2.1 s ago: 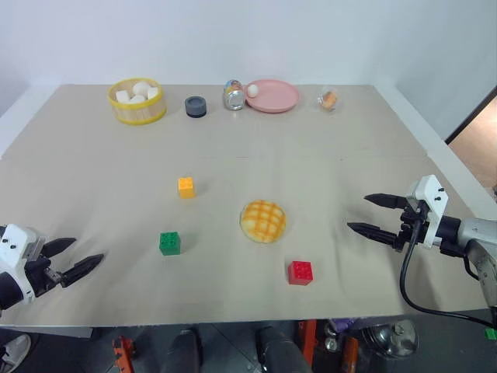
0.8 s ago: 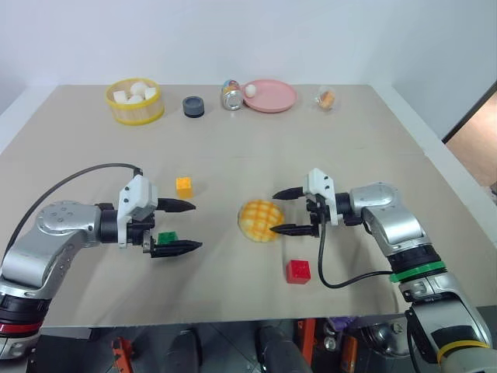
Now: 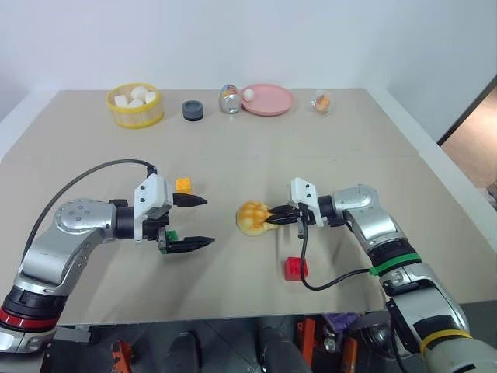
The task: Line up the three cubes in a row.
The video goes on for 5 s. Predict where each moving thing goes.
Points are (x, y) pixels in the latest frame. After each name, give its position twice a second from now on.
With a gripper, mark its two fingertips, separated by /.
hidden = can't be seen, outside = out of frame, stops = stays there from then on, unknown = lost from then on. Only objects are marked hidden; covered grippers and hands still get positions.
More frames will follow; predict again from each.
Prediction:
round golden bread bun: (257, 218) (326, 151) (383, 182) (374, 180) (377, 183) stops
red cube: (296, 269) (301, 272) (298, 270) (294, 269) (296, 270) (298, 270) (298, 270) (297, 270) (293, 267) (288, 263) (287, 255)
left gripper: (208, 202)/(216, 239) (226, 194)/(233, 231) (244, 195)/(248, 233) (241, 201)/(247, 239) (234, 216)/(238, 257) (228, 230)/(229, 276) (229, 238)/(226, 287) (230, 240)/(225, 291) (226, 237)/(222, 286) (221, 233)/(220, 281) (219, 230)/(218, 277)
right gripper: (266, 211)/(264, 221) (332, 151)/(330, 157) (387, 181)/(384, 188) (376, 179)/(369, 185) (362, 195)/(351, 210) (342, 222)/(336, 247) (323, 247)/(321, 276) (303, 256)/(303, 287) (298, 256)/(297, 282) (292, 257)/(291, 277) (291, 250)/(290, 267)

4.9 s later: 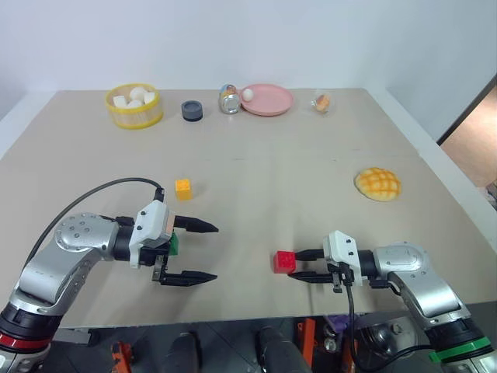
red cube: (284, 262) (297, 228) (290, 243) stops
left gripper: (219, 230)/(218, 277) (220, 230)/(218, 277) (217, 235)/(215, 281) (215, 234)/(214, 280) (217, 228)/(216, 274) (195, 200)/(207, 238) (158, 226)/(169, 265) (132, 253)/(140, 294) (154, 240)/(162, 276) (167, 233)/(174, 268) (171, 234)/(179, 256)
right gripper: (288, 256)/(287, 274) (302, 224)/(300, 240) (294, 238)/(294, 255) (292, 235)/(292, 252) (293, 224)/(295, 257) (340, 207)/(338, 236) (306, 177)/(304, 207) (278, 155)/(276, 185) (278, 160)/(276, 193) stops

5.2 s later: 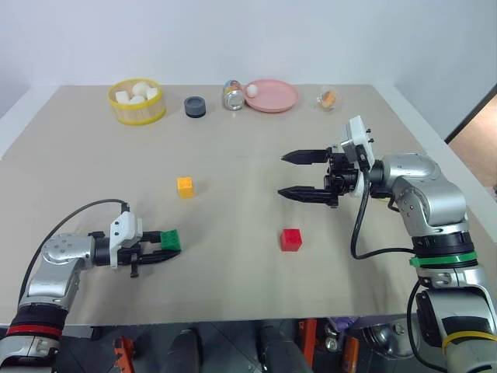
green cube: (171, 241) (198, 235) (224, 230) (233, 235) (234, 242) (240, 238) stops
left gripper: (172, 235)/(181, 251) (199, 228)/(208, 246) (225, 224)/(233, 241) (234, 229)/(240, 247) (236, 236)/(242, 255) (242, 232)/(248, 251) (243, 232)/(248, 251) (246, 231)/(250, 252) (250, 227)/(251, 254) (232, 222)/(236, 253) (200, 217)/(210, 244)
right gripper: (281, 159)/(277, 191) (282, 158)/(278, 190) (295, 165)/(292, 199) (307, 180)/(306, 216) (309, 195)/(310, 232) (310, 195)/(309, 232) (311, 194)/(310, 230) (311, 191)/(309, 227) (311, 189)/(308, 225) (308, 182)/(305, 219) (305, 174)/(300, 210)

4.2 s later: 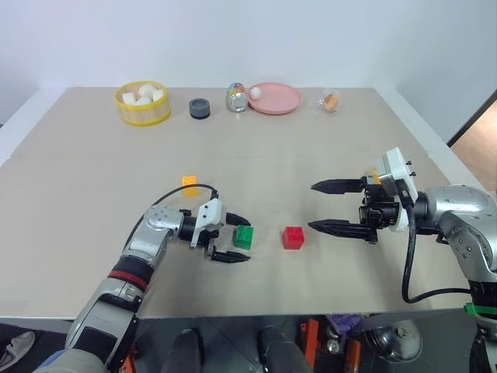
yellow cube: (189, 186) (188, 186) (187, 186) (189, 186) (190, 185) (193, 185) (194, 185) (197, 185) (198, 198) (196, 230) (207, 238)
left gripper: (252, 225)/(251, 258) (219, 220)/(225, 249) (187, 215)/(200, 240) (162, 206)/(181, 228) (172, 183)/(192, 201) (186, 182)/(203, 201) (191, 183)/(208, 202) (194, 184)/(205, 198) (195, 196)/(200, 208) (193, 225)/(196, 242) (204, 231)/(206, 249)
right gripper: (311, 187)/(308, 224) (307, 179)/(303, 215) (303, 171)/(298, 207) (300, 164)/(293, 200) (298, 162)/(290, 198) (297, 162)/(290, 197) (297, 161)/(290, 197) (297, 161)/(290, 196) (298, 163)/(291, 198) (301, 189)/(301, 228) (298, 193)/(300, 234)

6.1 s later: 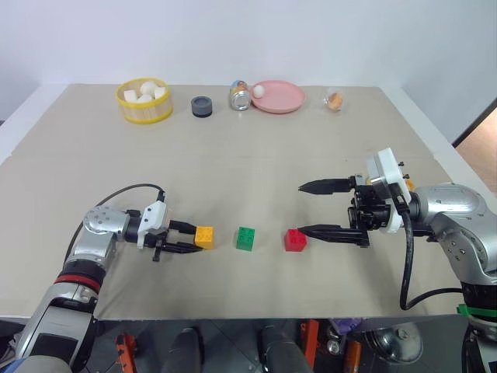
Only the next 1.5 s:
left gripper: (201, 231)/(203, 249) (200, 225)/(196, 258) (169, 217)/(171, 247) (124, 186)/(148, 202)
right gripper: (297, 189)/(297, 229) (298, 187)/(297, 227) (308, 177)/(303, 213) (347, 159)/(327, 181)

